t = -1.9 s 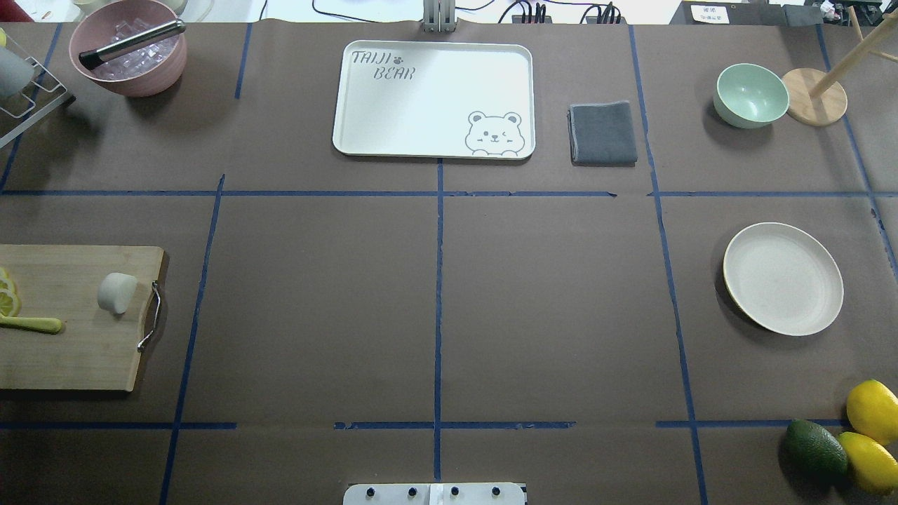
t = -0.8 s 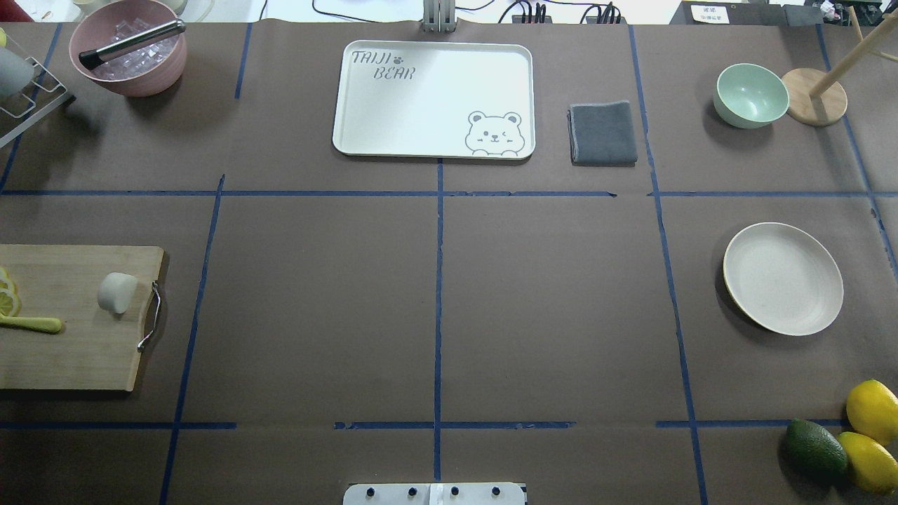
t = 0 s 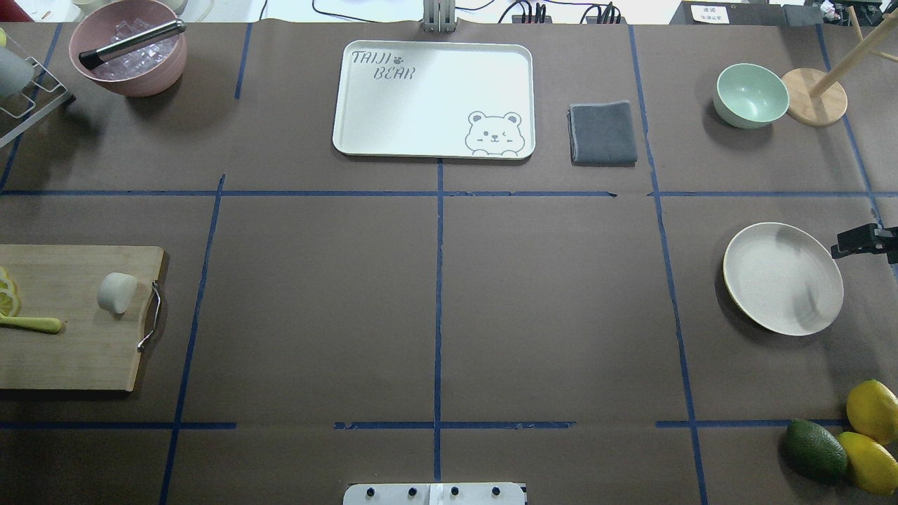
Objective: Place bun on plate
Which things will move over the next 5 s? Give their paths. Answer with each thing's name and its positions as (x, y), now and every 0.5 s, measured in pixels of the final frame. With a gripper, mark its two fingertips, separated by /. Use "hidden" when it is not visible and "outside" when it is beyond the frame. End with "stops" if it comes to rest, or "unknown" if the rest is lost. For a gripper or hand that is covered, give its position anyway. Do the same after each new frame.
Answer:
white round plate: (783, 278) (783, 278) (783, 278) (782, 278) (761, 278) (657, 212) (491, 242) (442, 274) (442, 282) stops
robot's right gripper: (834, 254)/(885, 258) (820, 270)/(870, 273) (815, 278)/(860, 280) (821, 286)/(838, 287) (821, 284)/(824, 284) (713, 227)/(715, 228) (544, 256)/(546, 257) (496, 289)/(499, 290) (486, 286)/(508, 294) (509, 235)/(560, 253) (605, 188)/(666, 189)

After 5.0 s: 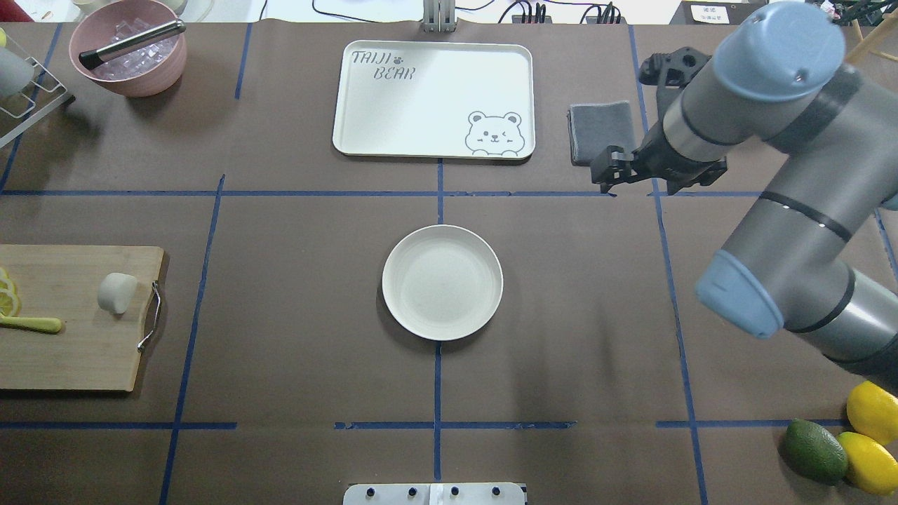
white bun: (118, 292) (118, 292) (118, 292) (118, 292) (118, 292) (118, 292) (118, 292) (118, 292) (121, 290) (149, 276) (244, 282)
robot's left gripper: outside outside/(51, 245) (62, 277)/(117, 277) (84, 287)/(137, 288) (93, 291)/(145, 292) (94, 293)/(142, 294) (100, 295)/(136, 296) (101, 297)/(129, 298) (109, 295)/(126, 296) (130, 283)/(145, 283) (245, 286)/(261, 285)
robot's right gripper: (605, 188)/(666, 189) (780, 157)/(840, 145) outside outside outside outside outside outside outside outside outside

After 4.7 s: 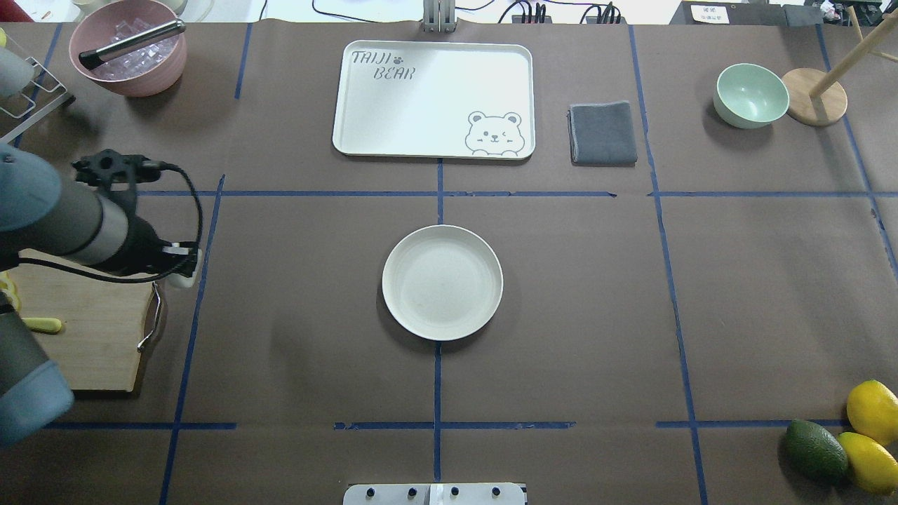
white bun: (184, 268) (292, 293) hidden hidden hidden hidden hidden (441, 296) stops
robot's left gripper: (172, 273)/(189, 273) (293, 298)/(310, 296) (370, 324)/(386, 322) (428, 328)/(443, 325) (434, 304)/(449, 302) (433, 300)/(449, 298) (420, 299)/(462, 294) (380, 254)/(435, 248) (229, 207)/(291, 209) (43, 170)/(105, 184) outside

